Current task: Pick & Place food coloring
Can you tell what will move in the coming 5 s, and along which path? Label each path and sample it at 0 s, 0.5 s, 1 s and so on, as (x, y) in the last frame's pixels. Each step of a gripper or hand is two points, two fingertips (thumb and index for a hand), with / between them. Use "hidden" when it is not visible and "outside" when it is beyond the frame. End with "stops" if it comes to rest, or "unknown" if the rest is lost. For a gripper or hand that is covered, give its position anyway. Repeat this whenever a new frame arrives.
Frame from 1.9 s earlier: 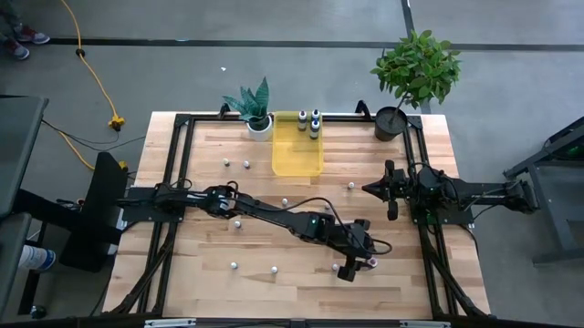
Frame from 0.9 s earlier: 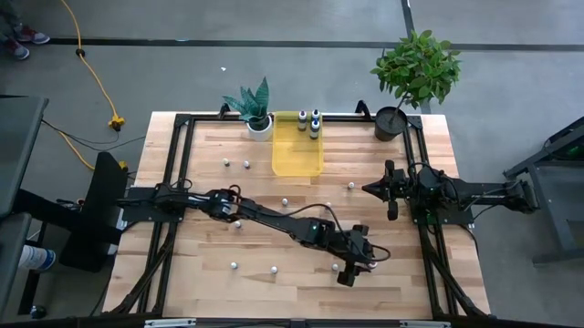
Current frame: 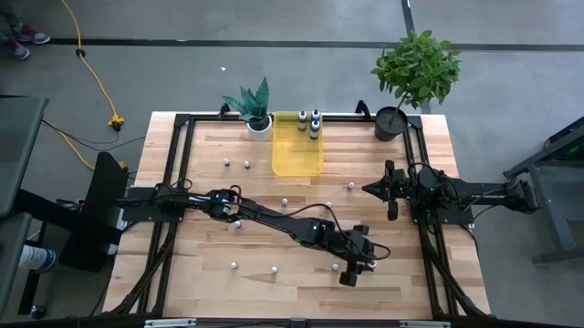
black handheld controller: hidden hidden hidden hidden hidden hidden (294, 325) (295, 318) stops
human hand: outside outside outside outside outside outside outside (321, 326)/(328, 323) (312, 326)/(321, 320) stops
robot's left gripper: (376, 260)/(373, 271) (378, 252)/(377, 258) (353, 184)/(357, 189) (312, 136)/(318, 138) (297, 128)/(302, 129) (295, 120)/(300, 121) (291, 119)/(296, 119) (292, 115)/(297, 115) (291, 113)/(296, 113) (290, 113)/(296, 113) (295, 114)/(302, 115)

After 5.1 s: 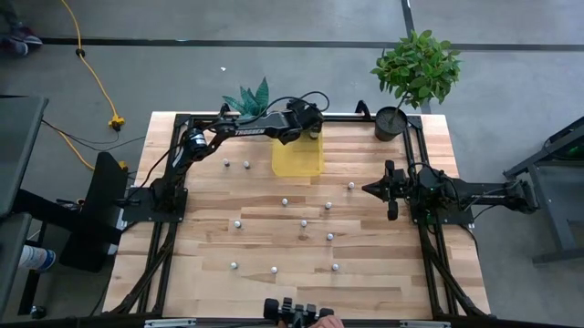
robot's left gripper: (295, 113)/(303, 114) (293, 113)/(300, 114) (293, 114)/(301, 116) (291, 109)/(303, 112) (305, 105)/(316, 112) (295, 124)/(303, 135) (254, 144)/(264, 152) (229, 158)/(240, 163) (219, 159)/(231, 162) stops

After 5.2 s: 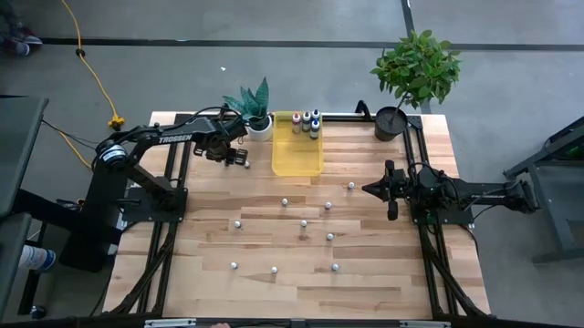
robot's left gripper: (222, 158)/(228, 160) (223, 159)/(228, 161) (225, 160)/(226, 160) (226, 160)/(228, 161) (248, 166)/(250, 167) (286, 158)/(287, 159) (299, 154)/(300, 156) (308, 157)/(309, 159) (310, 162)/(310, 163) stops

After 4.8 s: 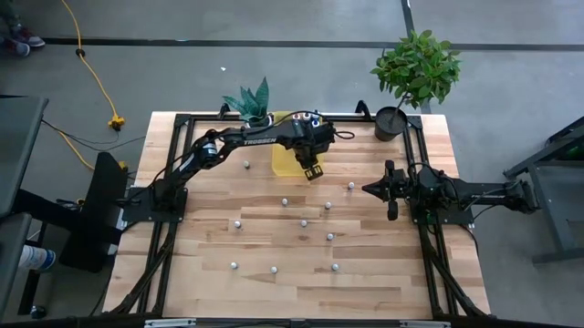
robot's left gripper: (309, 161)/(309, 163) (306, 162)/(307, 164) (301, 163)/(302, 165) (300, 162)/(301, 166) (298, 159)/(302, 166) (302, 150)/(307, 161) (315, 156)/(318, 168) (343, 172)/(342, 185) (352, 175)/(351, 188) stops

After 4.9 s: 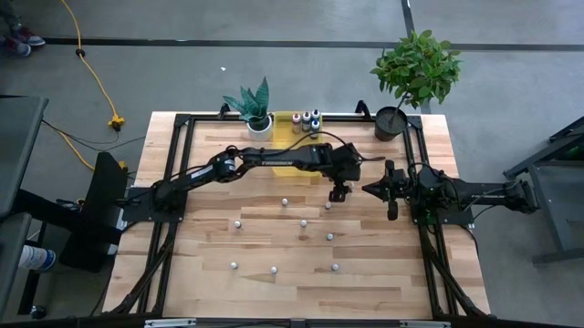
small white-capped bottle: (350, 186) (350, 186) (350, 186) (350, 186) hidden hidden hidden hidden hidden hidden (314, 164)
robot's left gripper: (353, 178)/(351, 190) (353, 179)/(351, 191) (353, 180)/(352, 188) (351, 182)/(351, 183) (341, 167)/(341, 168) (319, 155)/(320, 156) (318, 158)/(318, 159) (312, 158)/(313, 159) (313, 160)/(314, 162) stops

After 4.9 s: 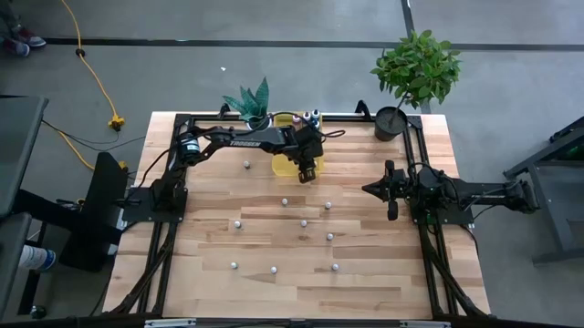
robot's left gripper: (314, 163)/(314, 164) (313, 163)/(313, 166) (313, 162)/(313, 167) (316, 160)/(317, 165) (316, 146)/(319, 159) (324, 149)/(325, 163) (330, 190)/(324, 203) (331, 198)/(325, 211) (333, 200)/(327, 212) (333, 200)/(328, 211) (330, 202)/(328, 206)

